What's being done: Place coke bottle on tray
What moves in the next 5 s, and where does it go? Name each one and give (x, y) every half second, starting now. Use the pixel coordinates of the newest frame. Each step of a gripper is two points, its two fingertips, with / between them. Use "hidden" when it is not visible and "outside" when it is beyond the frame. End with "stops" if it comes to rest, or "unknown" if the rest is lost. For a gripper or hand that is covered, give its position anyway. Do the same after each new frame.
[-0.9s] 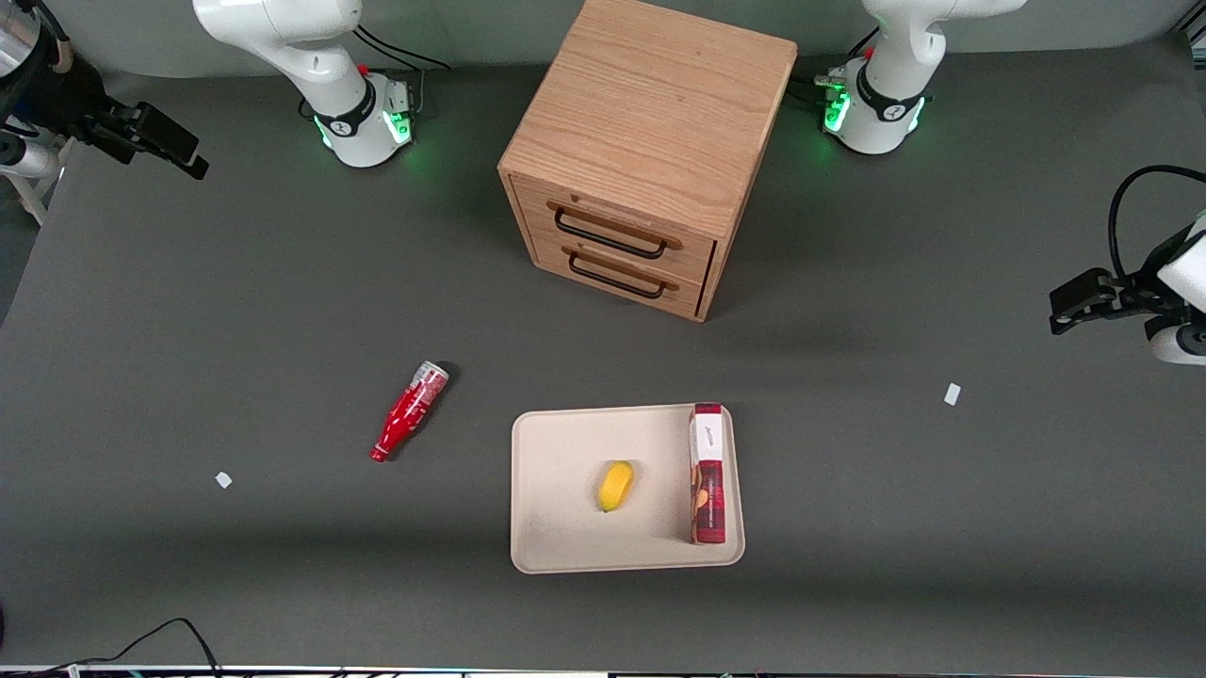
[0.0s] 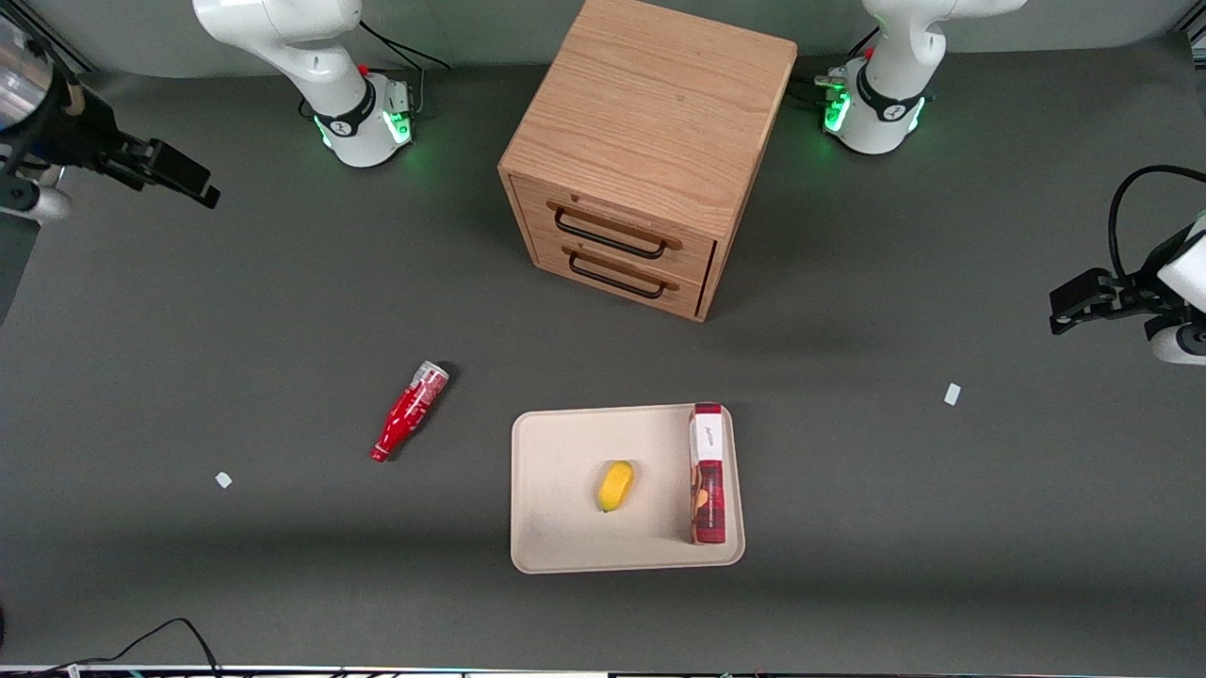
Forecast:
red coke bottle: (411, 411) (411, 411) (411, 411) (411, 411) (412, 409) (403, 412) (464, 439) (526, 465) (534, 474) (549, 478) (566, 484)
gripper: (148, 185)/(214, 201) (280, 316)/(331, 347) (375, 386)/(413, 417) (398, 394)/(427, 418) (405, 398)/(427, 413) (394, 402)/(424, 411) (485, 452)/(515, 456) (535, 461)/(561, 467) (530, 465)/(556, 472) (515, 467)/(559, 479) (470, 457)/(522, 468)

